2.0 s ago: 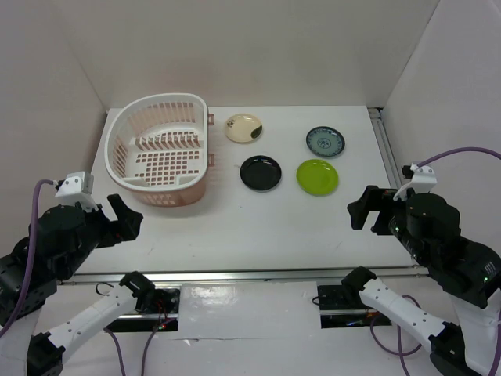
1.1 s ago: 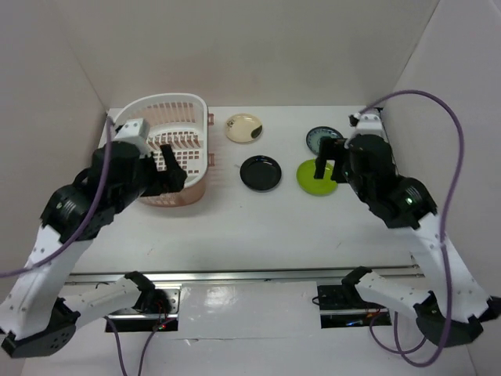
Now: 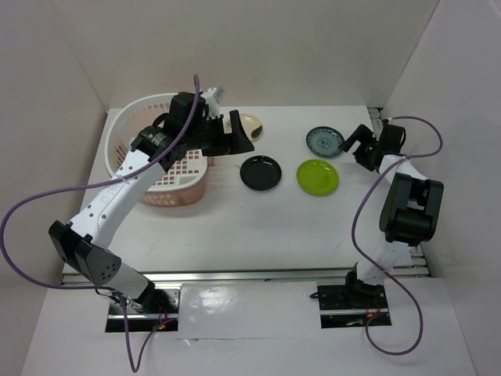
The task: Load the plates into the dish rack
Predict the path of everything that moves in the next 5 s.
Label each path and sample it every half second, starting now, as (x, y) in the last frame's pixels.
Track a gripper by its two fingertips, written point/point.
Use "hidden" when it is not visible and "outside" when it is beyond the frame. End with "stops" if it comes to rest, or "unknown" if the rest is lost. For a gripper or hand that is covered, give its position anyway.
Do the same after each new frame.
blue patterned plate: (325, 142) (325, 142) (324, 141) (322, 141) (319, 140) (301, 137) (274, 132) (268, 130) (262, 129) (203, 102) hidden
robot's left gripper: (230, 150)/(254, 147) (237, 152)/(259, 151) (237, 152)/(259, 153) (238, 153)/(259, 153) (235, 151)/(257, 151) (236, 144)/(260, 143) (234, 124)/(256, 121) (235, 126)/(254, 123) (250, 125)/(252, 124) (188, 99)/(190, 99) (140, 105)/(142, 105)
robot's right gripper: (341, 147)/(358, 160) (334, 153)/(349, 164) (331, 145)/(341, 151) (337, 148)/(339, 149) (337, 146)/(337, 146) (323, 131)/(323, 131) (293, 124)/(293, 124) (288, 125)/(288, 125) (278, 124)/(283, 125) (282, 108)/(297, 114) (271, 121)/(285, 128)

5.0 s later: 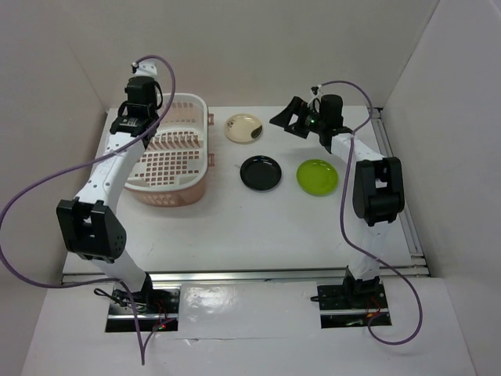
robot's left gripper: (139, 107)/(141, 107) (129, 107)/(131, 107) (130, 116)/(132, 116) (135, 126)/(137, 126) (137, 127)/(139, 127) (138, 129)/(140, 130) (135, 130)/(141, 131) (126, 128)/(148, 131) (128, 118)/(154, 118) (157, 85)/(182, 84) (205, 126)/(219, 121)
robot's right gripper: (271, 121)/(285, 128) (270, 121)/(283, 129) (270, 121)/(283, 129) (269, 124)/(282, 132) (269, 124)/(282, 132) (269, 126)/(282, 134) (269, 127)/(282, 135) (269, 128)/(282, 136) (270, 126)/(284, 134) (265, 124)/(281, 130) (256, 131)/(270, 138)

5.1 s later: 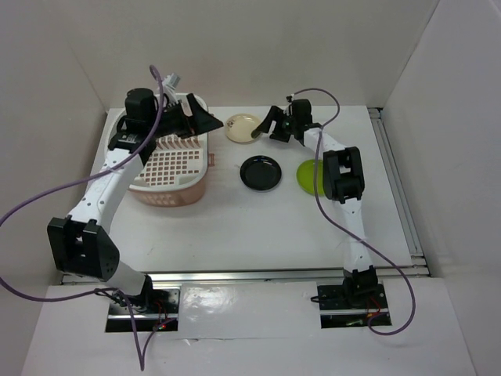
cream plate with dark patch: (243, 128) (243, 128) (243, 128) (246, 128) (255, 123) (266, 107) (260, 113) (247, 127) (230, 120) (191, 92) hidden
robot's left gripper: (208, 127)/(222, 123) (214, 132)/(232, 130) (213, 131)/(230, 130) (211, 131)/(229, 130) (210, 133)/(228, 132) (213, 127)/(232, 125) (221, 124)/(238, 122) (227, 125)/(235, 124) (224, 119)/(225, 119) (165, 89)/(168, 89) (149, 109)/(151, 109)
robot's right gripper: (256, 131)/(270, 137) (253, 130)/(262, 135) (257, 132)/(261, 135) (258, 134)/(258, 134) (276, 131)/(276, 131) (305, 85)/(305, 85) (278, 123)/(278, 123) (264, 122)/(264, 122) (255, 119)/(269, 122) (266, 116)/(282, 121) (260, 123)/(276, 129)

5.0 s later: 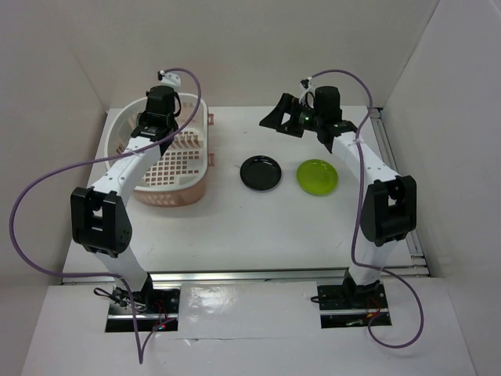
robot's left gripper: (149, 109)/(151, 109) (141, 113)/(143, 113) (146, 123)/(148, 124) (146, 125)/(148, 125) (150, 128)/(153, 129) (138, 123)/(163, 125) (157, 92)/(183, 90) (231, 138)/(243, 134) (258, 154)/(265, 151) (261, 156)/(266, 152) (261, 158)/(266, 154)
robot's right gripper: (260, 123)/(276, 129) (259, 126)/(274, 132) (258, 126)/(273, 132) (257, 130)/(271, 137) (255, 130)/(269, 138) (256, 130)/(270, 138) (265, 134)/(284, 140) (273, 169)/(294, 175) (297, 183)/(318, 195) (327, 181)/(343, 198) (326, 179)/(339, 193)

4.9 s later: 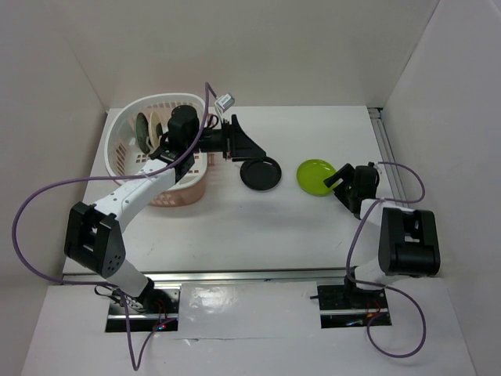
lime green plate: (317, 177) (317, 177) (316, 176) (321, 152) (298, 140) (280, 140) (261, 138) (215, 113) (176, 106) hidden hidden
robot's left gripper: (261, 157)/(266, 154) (261, 159)/(266, 156) (261, 159)/(266, 156) (257, 144)/(270, 142) (255, 142)/(271, 139) (257, 143)/(268, 140) (255, 142)/(256, 142) (196, 101)/(197, 101) (160, 106)/(161, 106) (157, 108)/(158, 108) (161, 120)/(162, 120)
robot's right gripper: (326, 181)/(340, 196) (329, 182)/(335, 189) (332, 185)/(332, 185) (346, 156)/(346, 156) (320, 143)/(320, 143) (300, 143)/(300, 143) (289, 132)/(302, 137) (283, 134)/(296, 143) (281, 135)/(294, 143) stops

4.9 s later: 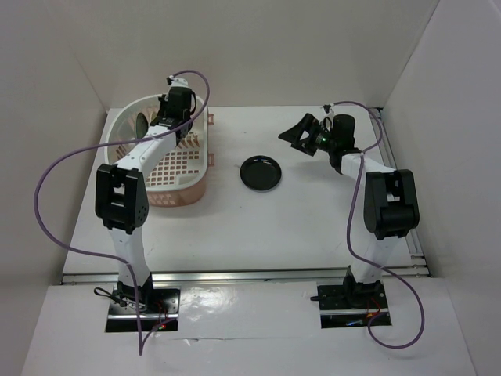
black plate: (261, 173) (261, 173) (261, 173) (261, 173) (261, 173) (261, 173) (261, 173) (261, 173) (260, 171) (266, 139) (259, 133)
robot's left gripper: (161, 117)/(162, 117) (161, 121)/(163, 122) (163, 126)/(164, 126) (162, 129)/(168, 129) (150, 129)/(173, 130) (150, 108)/(177, 107) (173, 96)/(200, 95) (211, 123)/(230, 129) (211, 124)/(230, 133) (218, 122)/(242, 128) (224, 118)/(250, 123)
robot's right gripper: (279, 136)/(291, 144) (279, 136)/(290, 144) (278, 137)/(289, 146) (278, 137)/(289, 146) (279, 138)/(291, 146) (280, 144)/(293, 152) (281, 161)/(295, 169) (274, 170)/(282, 174) (277, 174)/(277, 174) (289, 153)/(289, 153) (277, 127)/(277, 127)

